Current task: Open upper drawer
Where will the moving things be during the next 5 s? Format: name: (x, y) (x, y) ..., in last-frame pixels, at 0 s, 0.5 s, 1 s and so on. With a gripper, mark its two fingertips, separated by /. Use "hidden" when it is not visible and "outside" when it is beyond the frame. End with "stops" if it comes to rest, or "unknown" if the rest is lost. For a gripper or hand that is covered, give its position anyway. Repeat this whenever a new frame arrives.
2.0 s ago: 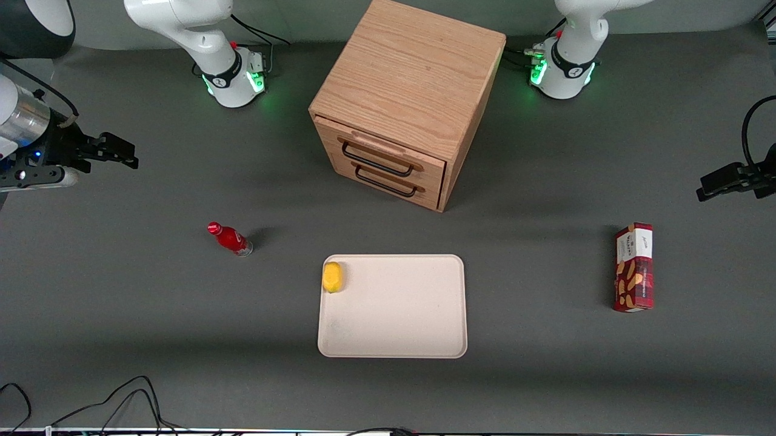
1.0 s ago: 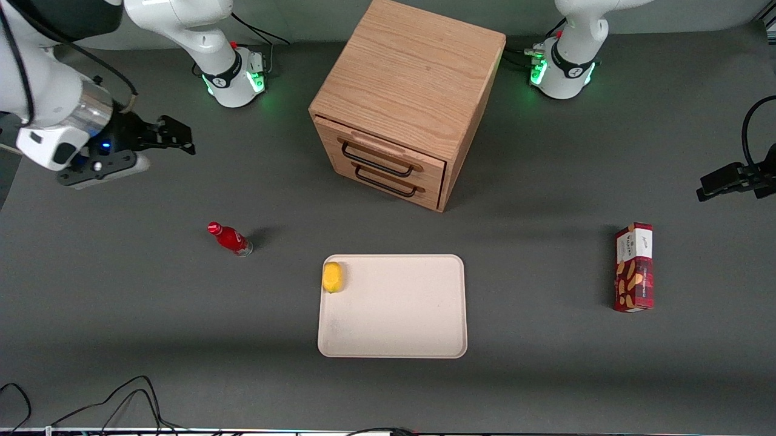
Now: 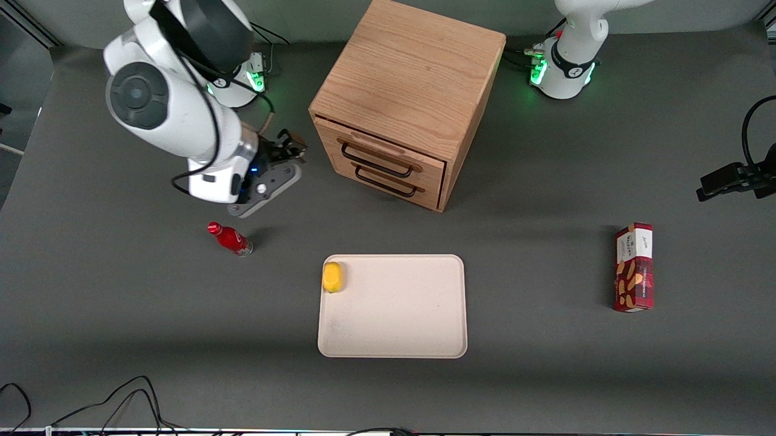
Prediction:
upper wooden drawer: (404, 103) (404, 103) (404, 103) (404, 103) (404, 103) (404, 103) (403, 107) (400, 114) (397, 120) (394, 125) (390, 133)
gripper: (266, 186)/(301, 161) (317, 188)/(348, 158) (339, 187)/(365, 156) (351, 187)/(373, 154) (353, 191)/(375, 159) (356, 190)/(378, 159) (353, 196)/(375, 165) (349, 205)/(370, 174) (351, 210)/(371, 178) (348, 218)/(366, 184) (335, 226)/(354, 193)

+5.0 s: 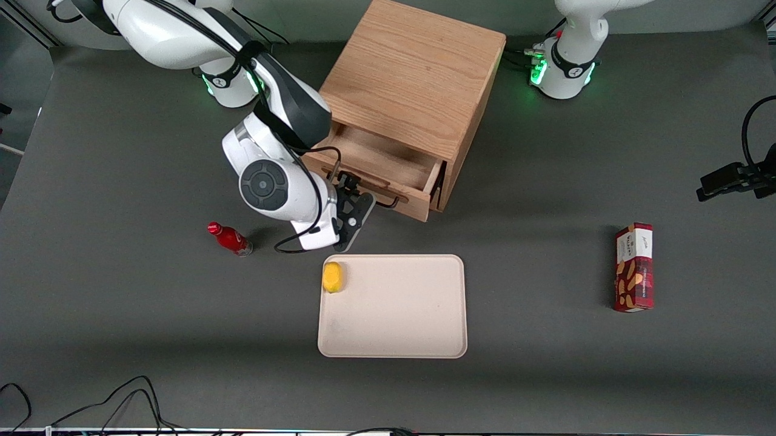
upper wooden drawer: (390, 132) (387, 139) (384, 146) (379, 157) (375, 167) (371, 174) (368, 181) (364, 189) (361, 196) stops
gripper: (337, 225)/(356, 192) (329, 232)/(349, 199) (330, 241)/(350, 209) (320, 254)/(342, 222) (313, 264)/(336, 231) (316, 273)/(339, 241) (311, 281)/(335, 250) (302, 291)/(327, 258) (296, 297)/(321, 264) (298, 302)/(323, 270) (298, 305)/(323, 272)

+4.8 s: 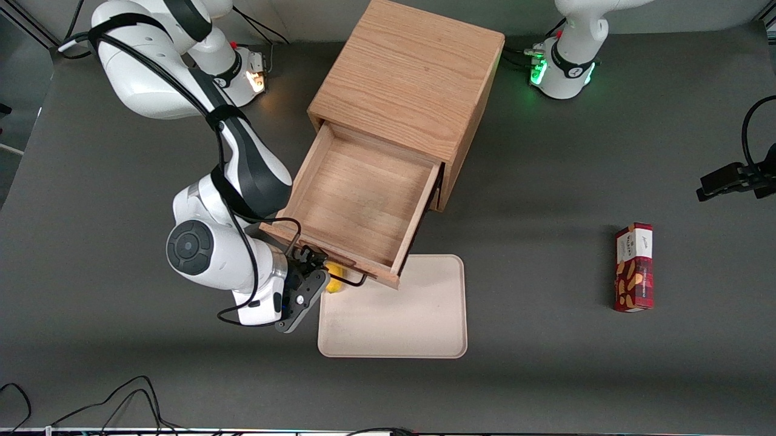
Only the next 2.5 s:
gripper: (299, 304)/(324, 271) (297, 306)/(322, 273) (295, 307)/(321, 274) (265, 293)/(294, 257) (218, 244)/(253, 211) (136, 197)/(178, 176)

